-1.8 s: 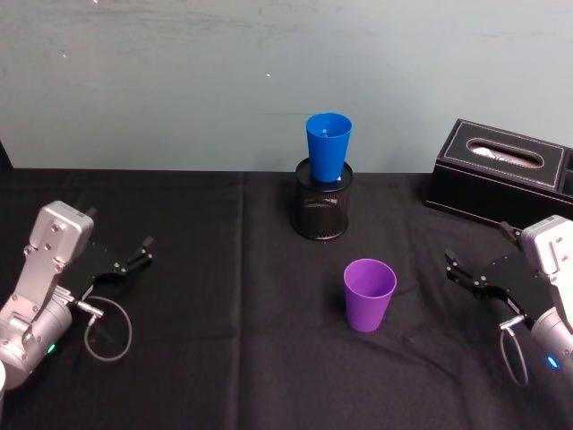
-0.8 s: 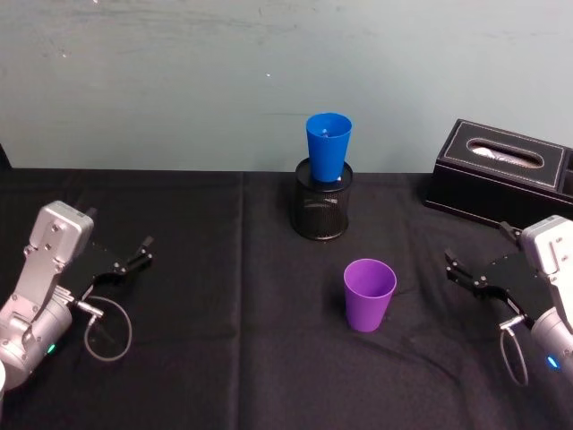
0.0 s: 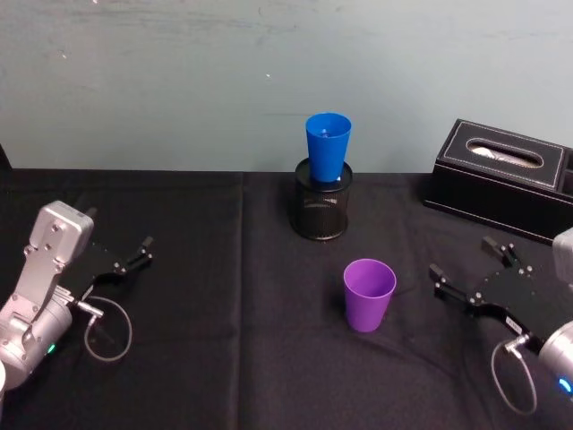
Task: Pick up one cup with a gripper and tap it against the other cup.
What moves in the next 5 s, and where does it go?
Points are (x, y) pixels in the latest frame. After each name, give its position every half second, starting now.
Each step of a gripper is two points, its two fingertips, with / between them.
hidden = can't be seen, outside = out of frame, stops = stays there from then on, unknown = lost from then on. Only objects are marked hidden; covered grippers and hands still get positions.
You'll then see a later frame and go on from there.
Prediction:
robot's right gripper: (433, 272)/(483, 244) (408, 297)/(455, 265) (380, 322)/(424, 285) (372, 329)/(415, 292) (372, 328)/(415, 294) (372, 329)/(414, 294) (363, 317)/(405, 285) (353, 308)/(394, 278) (348, 300)/(388, 271) (343, 298)/(384, 268) (340, 297)/(380, 267)

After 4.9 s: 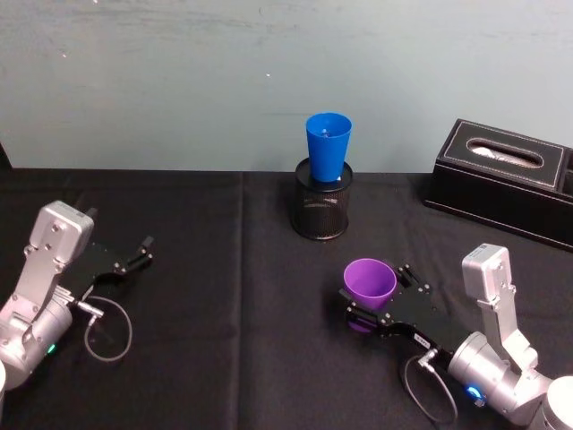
purple cup: (369, 294) (369, 293) (369, 292) (373, 283) (385, 261) (399, 240) (403, 234) stops
robot's right gripper: (340, 297)/(380, 267) (343, 294)/(377, 269) (346, 292)/(375, 270) (346, 290)/(376, 268) (359, 261)/(391, 240) (378, 233)/(411, 212) stops

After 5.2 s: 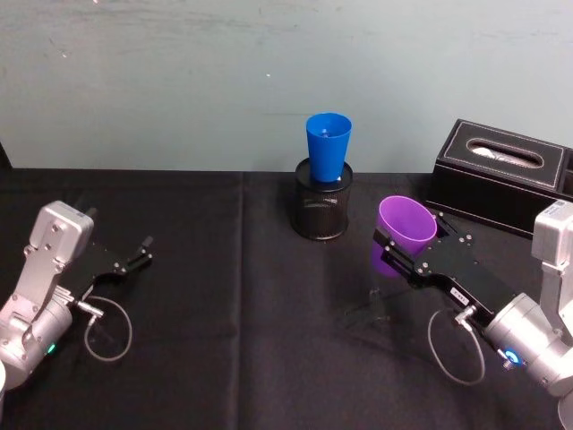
purple cup: (403, 235) (403, 235) (397, 230) (387, 223) (378, 198) (368, 178) (359, 166) (355, 159) (352, 155) (351, 150) (350, 145)
robot's right gripper: (377, 233)/(410, 213) (377, 233)/(410, 213) (377, 233)/(410, 213) (362, 222)/(395, 201) (351, 197)/(384, 177) (343, 176)/(375, 157) (334, 163)/(366, 144) (331, 156)/(362, 138) (330, 153)/(360, 135) (327, 147)/(358, 128) (327, 144)/(358, 125)

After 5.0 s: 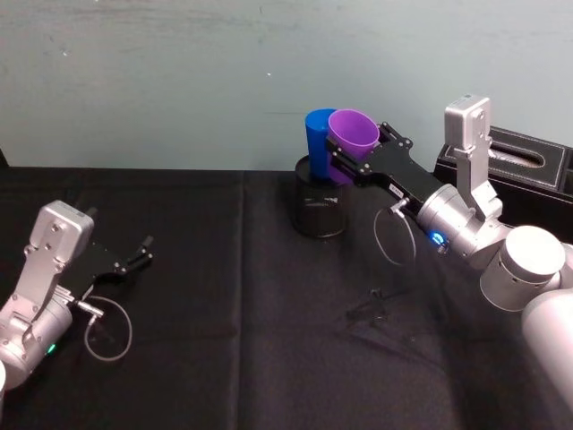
purple cup: (350, 145) (353, 149) (356, 163) (359, 168) (360, 170) (360, 170) (360, 175) (363, 199) (367, 237) (369, 261) (368, 275)
robot's right gripper: (327, 144)/(358, 125) (330, 147)/(360, 129) (333, 162)/(363, 143) (336, 169)/(366, 150) (336, 168)/(366, 149) (336, 168)/(366, 149) (335, 172)/(365, 153) (339, 200)/(367, 179) (344, 237)/(371, 216) (348, 261)/(375, 240) (345, 277)/(371, 255)

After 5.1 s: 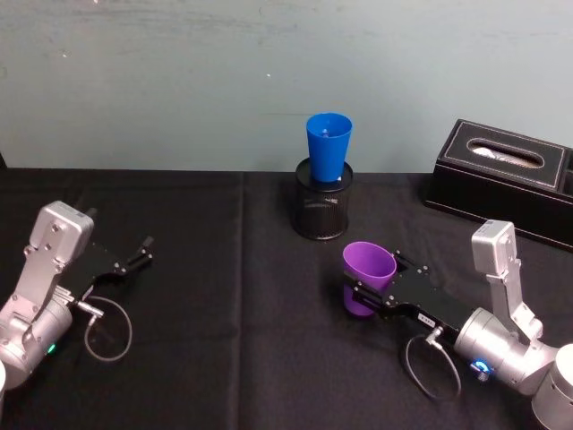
robot's right gripper: (345, 277)/(371, 255) (345, 280)/(371, 258) (344, 285)/(370, 262) (343, 285)/(371, 260) (340, 289)/(375, 257) (340, 287)/(375, 255) (342, 279)/(378, 246) (344, 271)/(380, 238) (343, 272)/(380, 239) (343, 272)/(380, 239) (351, 262)/(390, 230)

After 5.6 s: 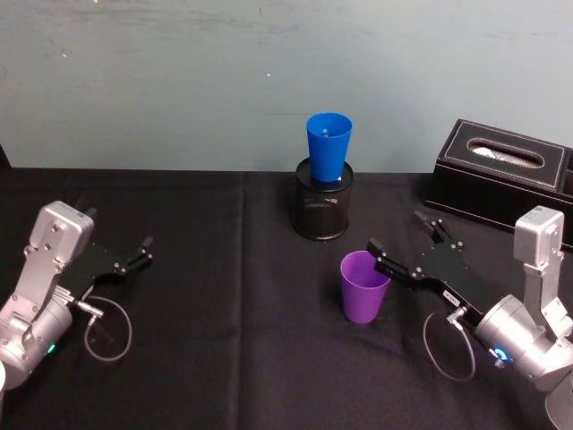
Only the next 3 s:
robot's right gripper: (369, 246)/(411, 219) (390, 236)/(435, 214) (411, 233)/(459, 217) (407, 246)/(453, 230) (405, 252)/(450, 236) stops

